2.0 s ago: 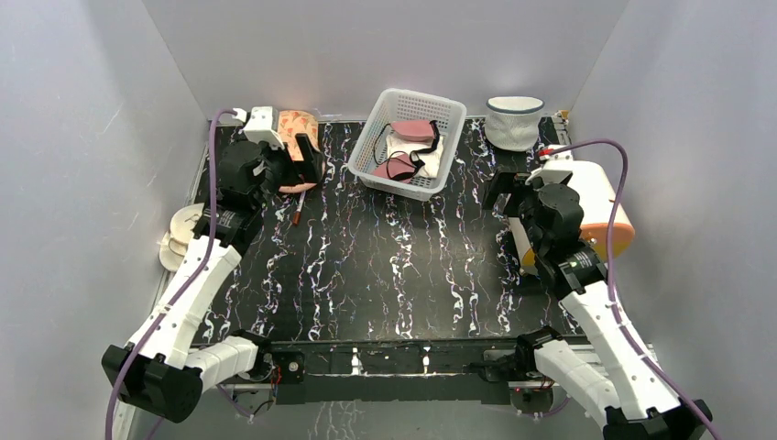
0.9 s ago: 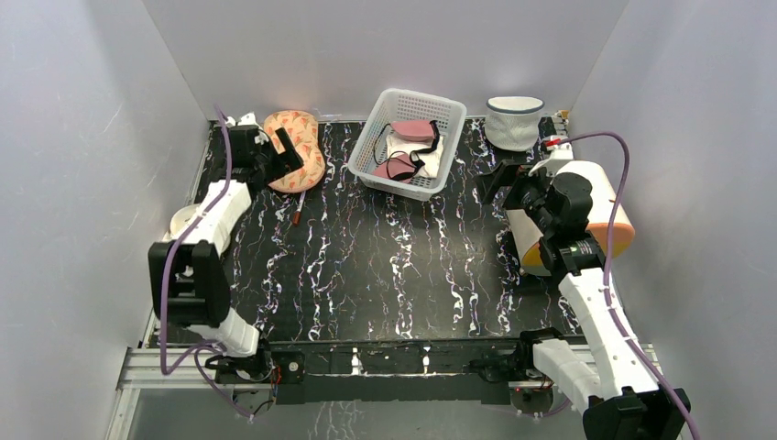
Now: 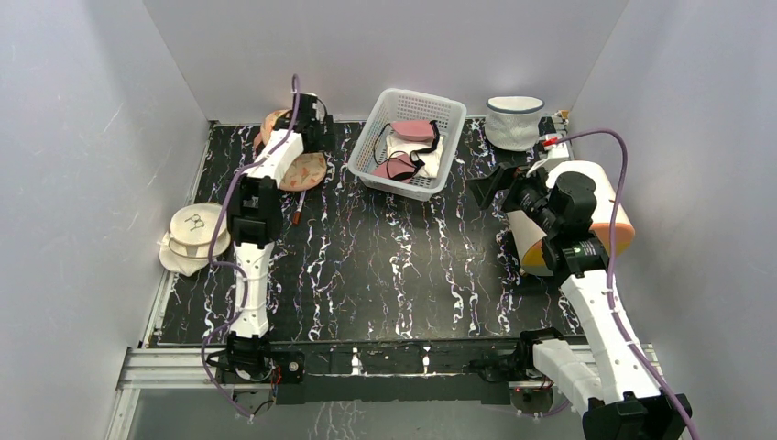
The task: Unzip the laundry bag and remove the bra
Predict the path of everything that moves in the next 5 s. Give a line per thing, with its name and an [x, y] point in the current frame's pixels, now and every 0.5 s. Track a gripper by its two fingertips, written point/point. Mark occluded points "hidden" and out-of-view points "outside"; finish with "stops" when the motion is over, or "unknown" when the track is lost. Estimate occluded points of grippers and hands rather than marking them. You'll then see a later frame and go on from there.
peach patterned laundry bag: [293, 152] [297, 159] [284, 180] [301, 195] [340, 251] [343, 255] [341, 254] [345, 252] [346, 253] [346, 254] [347, 263]
white and red pen: [299, 208] [301, 213] [293, 223] hidden hidden hidden [301, 225] stops
robot's left gripper: [301, 150]/[329, 148] [312, 171]/[321, 172] [301, 182]/[301, 182] [307, 187]/[307, 187] [330, 237]/[356, 248] [365, 221]/[390, 234] [386, 234]/[394, 241] [387, 229]/[400, 240] [392, 235]/[392, 235] stops
robot's right gripper: [469, 180]/[499, 176] [470, 179]/[501, 174] [470, 181]/[501, 176] [469, 182]/[500, 177] [463, 184]/[490, 180] [458, 197]/[484, 194] [465, 206]/[494, 203] [464, 213]/[493, 211] [464, 216]/[493, 214] [455, 223]/[480, 220] [413, 249]/[425, 242]

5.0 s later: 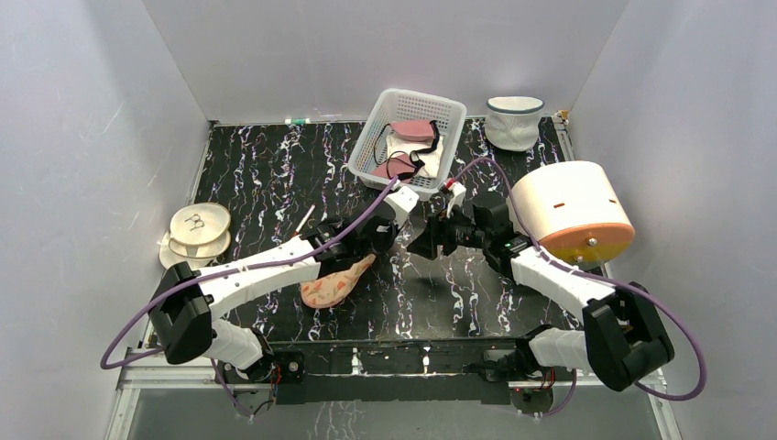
peach patterned laundry bag: [347, 263] [350, 266] [350, 267] [349, 270] [348, 273] [349, 272] [352, 263] [357, 250] [363, 241] stops
robot's left gripper: [390, 233]/[390, 233] [390, 238]/[390, 238] [391, 239]/[391, 239] [391, 239]/[391, 239] [389, 241]/[393, 245] [393, 245]/[397, 248] [395, 245]/[395, 245] [403, 237]/[403, 237] [382, 249]/[400, 266] [396, 256]/[401, 261] [395, 258]/[395, 258]
robot's right gripper: [408, 247]/[419, 239] [402, 246]/[406, 238] [399, 243]/[401, 239] [401, 237]/[401, 237] [402, 240]/[402, 240] [402, 244]/[402, 244] [413, 241]/[413, 241] [426, 239]/[426, 239] [408, 257]/[408, 257] [406, 260]/[406, 260] [412, 257]/[412, 257]

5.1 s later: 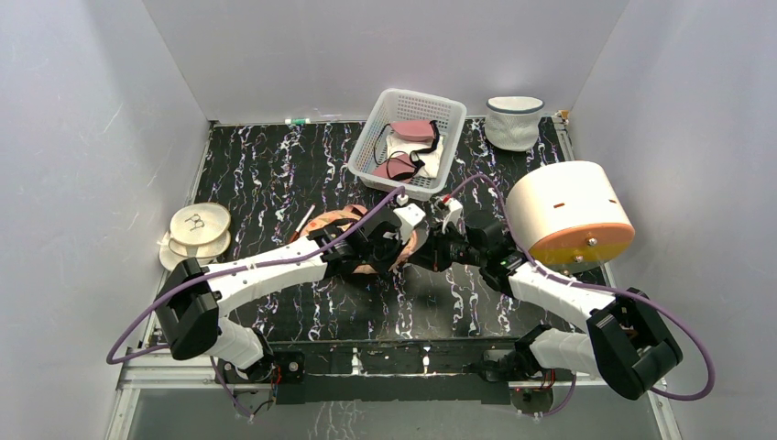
peach patterned laundry bag: [359, 241] [377, 232] [375, 237] [373, 237] [375, 235] [378, 235] [385, 243] [382, 247] [384, 246] [393, 246] [401, 247]
robot's left gripper: [395, 258]/[395, 258] [401, 253]/[401, 253] [386, 251]/[404, 268] [399, 258]/[411, 270] [399, 261]/[399, 261] [387, 261]/[387, 261] [386, 257]/[401, 272] [400, 259]/[414, 273] [397, 266]/[398, 268] [384, 263]/[384, 263] [383, 263]/[391, 271]
robot's right gripper: [409, 258]/[409, 258] [431, 250]/[431, 250] [415, 267]/[415, 267] [411, 265]/[411, 265] [412, 263]/[412, 263] [423, 254]/[423, 254] [415, 268]/[415, 268] [411, 269]/[411, 269] [411, 269]/[411, 269] [421, 261]/[421, 261] [422, 262]/[422, 262]

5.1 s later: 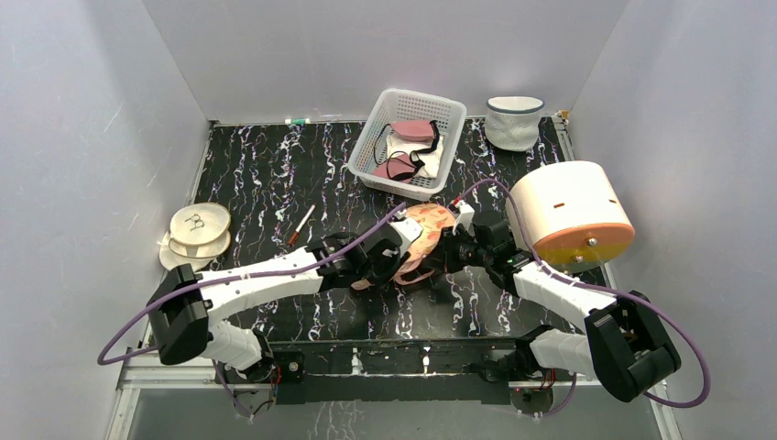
peach patterned laundry bag: [403, 248] [397, 252] [395, 253] [388, 255] [380, 262] [375, 267] [371, 267] [366, 268] [358, 270] [352, 266] [353, 260]
robot's left gripper: [383, 263]/[391, 271] [404, 260]/[414, 270] [398, 262]/[398, 262] [377, 266]/[377, 266] [390, 255]/[404, 270] [402, 260]/[407, 265] [392, 263]/[392, 263] [381, 259]/[395, 274] [400, 259]/[415, 277] [401, 264]/[401, 264] [387, 257]/[387, 257]

